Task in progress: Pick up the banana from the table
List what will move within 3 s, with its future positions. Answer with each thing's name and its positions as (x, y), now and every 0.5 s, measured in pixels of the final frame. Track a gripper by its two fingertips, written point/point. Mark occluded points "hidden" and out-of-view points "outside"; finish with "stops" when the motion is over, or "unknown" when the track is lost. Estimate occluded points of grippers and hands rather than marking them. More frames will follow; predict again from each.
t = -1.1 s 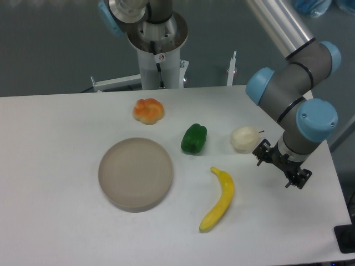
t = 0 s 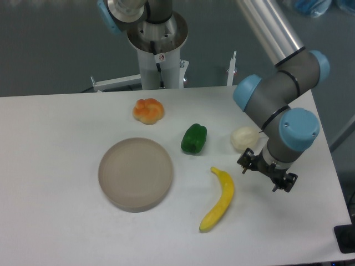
yellow banana: (221, 199) (221, 199) (221, 199) (226, 201) (230, 202) (244, 194) (259, 178)
gripper: (273, 188)/(245, 172) (264, 203)/(234, 191) (246, 203)/(218, 192) (229, 205)/(220, 202) (230, 205)/(230, 205) (252, 197)/(252, 197) (265, 178)/(265, 178)

